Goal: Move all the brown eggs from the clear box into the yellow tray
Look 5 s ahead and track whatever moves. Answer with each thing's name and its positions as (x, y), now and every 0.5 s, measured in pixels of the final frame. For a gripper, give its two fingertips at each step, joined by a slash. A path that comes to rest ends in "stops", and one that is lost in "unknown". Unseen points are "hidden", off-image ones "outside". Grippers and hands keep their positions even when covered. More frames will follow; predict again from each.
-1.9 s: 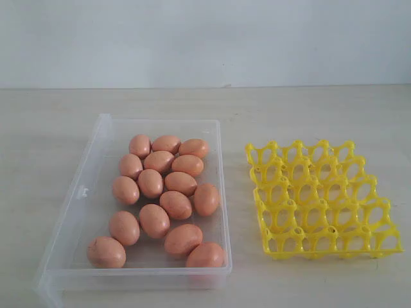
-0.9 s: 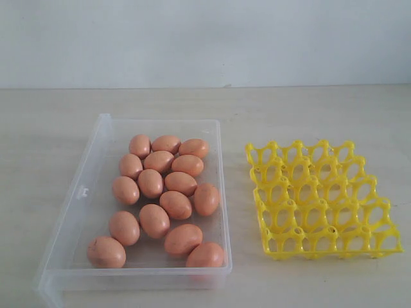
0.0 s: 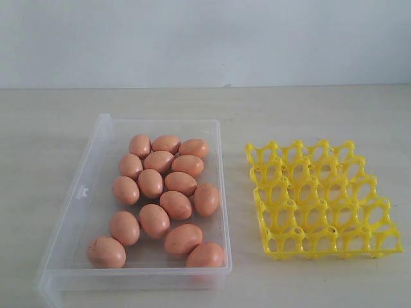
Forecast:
robot's right gripper: outside outside outside outside outside outside outside outside outside (220, 97)/(220, 97) (195, 173)/(214, 157)

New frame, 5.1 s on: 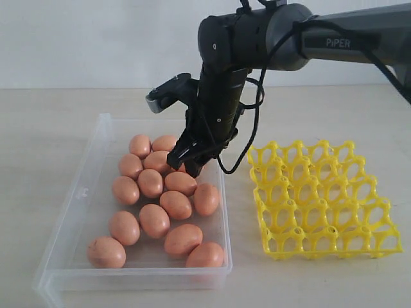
brown egg: (180, 184) (180, 184) (180, 183) (181, 183) (182, 184) (182, 183) (196, 156) (218, 112) (247, 90) (284, 99) (269, 130)
brown egg: (175, 205) (175, 205) (178, 211) (180, 211) (182, 212) stops
robot's right gripper: (193, 173)/(211, 156) (167, 178)/(182, 158) (174, 185)/(186, 164) (173, 194)/(184, 172) (168, 191)/(180, 170) (169, 199)/(182, 178) (166, 191)/(178, 173) (166, 88)/(188, 73) (243, 78)/(267, 69) (265, 92)/(287, 83) (246, 123)/(264, 115)

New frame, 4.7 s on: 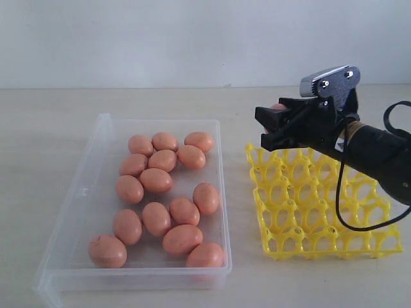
brown egg: (276, 119) (265, 138) (262, 144) (262, 147) (261, 150) (261, 150) (261, 150) hidden (261, 150) stops
brown egg: (128, 227) (128, 227) (128, 227) (128, 227) (128, 227) (128, 227) (128, 227) (128, 227) (128, 227) (125, 229) (119, 232)
robot's right gripper: (258, 112)/(278, 104) (245, 132)/(262, 123) (245, 138)/(262, 130) (245, 139)/(263, 131) (246, 134)/(266, 125) (232, 98)/(253, 87) (210, 146)/(236, 129) (195, 172)/(223, 157) (175, 215)/(197, 195) (172, 213)/(190, 191) (178, 231)/(195, 208)

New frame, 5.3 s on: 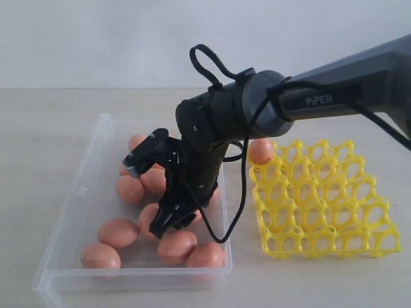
brown egg: (187, 211) (166, 156) (236, 89) (288, 111) (292, 136) (287, 133) (285, 135) (286, 139) (286, 142) (285, 144) (284, 146)
brown egg: (152, 221) (151, 218) (153, 203) (153, 207) (154, 207) (157, 203) (158, 202) (157, 202) (157, 203) (158, 205) (159, 208)
brown egg: (118, 232) (118, 230) (128, 224) stops
robot's right gripper: (176, 225)/(190, 205) (157, 159)/(176, 143) (219, 100)/(242, 91) (286, 108)/(309, 101) (276, 136)/(297, 133) (271, 135)/(291, 131) (270, 138)/(291, 133) (271, 140)/(291, 135) (272, 144)/(292, 139) (270, 143)/(293, 137) (275, 137)/(301, 132)

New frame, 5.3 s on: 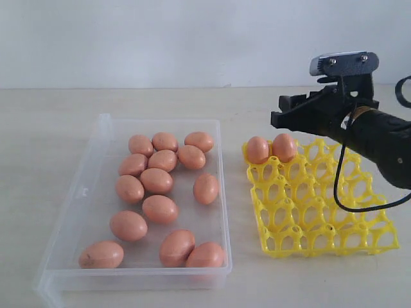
brown egg: (160, 209) (162, 207) (164, 205) (165, 205) (166, 207) (172, 208) (171, 200) (170, 198) (171, 202) (172, 206) hidden
brown egg: (128, 226) (128, 226) (128, 226) (128, 226) (128, 226) (128, 227) (135, 223) (137, 222) (139, 227) (146, 232) (152, 232)
brown egg: (156, 180) (156, 180) (156, 180) (156, 180) (156, 180) (155, 180) (155, 179) (161, 176) (156, 184) (156, 188) (148, 183)
brown egg: (129, 189) (129, 189) (129, 189) (129, 189) (129, 189) (129, 189) (129, 189) (126, 191) (124, 192) (124, 194) (121, 194)
robot's right gripper: (281, 102)/(309, 98) (229, 110)/(229, 110) (183, 179)/(183, 179) (160, 199)/(171, 181) (167, 221)/(174, 189) (154, 228)/(159, 195) (158, 218)/(167, 187) (143, 190)/(160, 161) (160, 208)/(171, 176) (168, 226)/(175, 194) (163, 215)/(169, 191)

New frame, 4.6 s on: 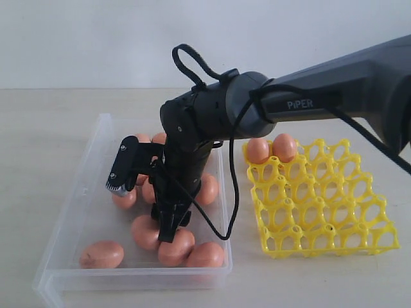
brown egg: (172, 207) hidden (170, 116) (278, 96) (302, 119) (311, 132) (311, 138) (308, 143) (306, 146) stops
brown egg: (147, 232) (153, 232) stops
brown egg: (156, 189) (146, 182) (151, 187) (173, 205) (172, 206) (174, 203) (178, 198) (180, 196) stops
brown egg: (125, 194) (120, 194) (120, 194) (146, 188) (164, 183) (178, 177) (183, 173) stops
robot's right gripper: (168, 226)/(174, 193) (156, 208)/(165, 184) (155, 154)/(171, 134) (252, 101)/(278, 91) (308, 123)/(328, 121) (294, 131)/(312, 127) (296, 142)/(314, 139) (295, 142)/(314, 139) (294, 131)/(315, 129) (296, 111)/(300, 110) (206, 132)/(206, 132)

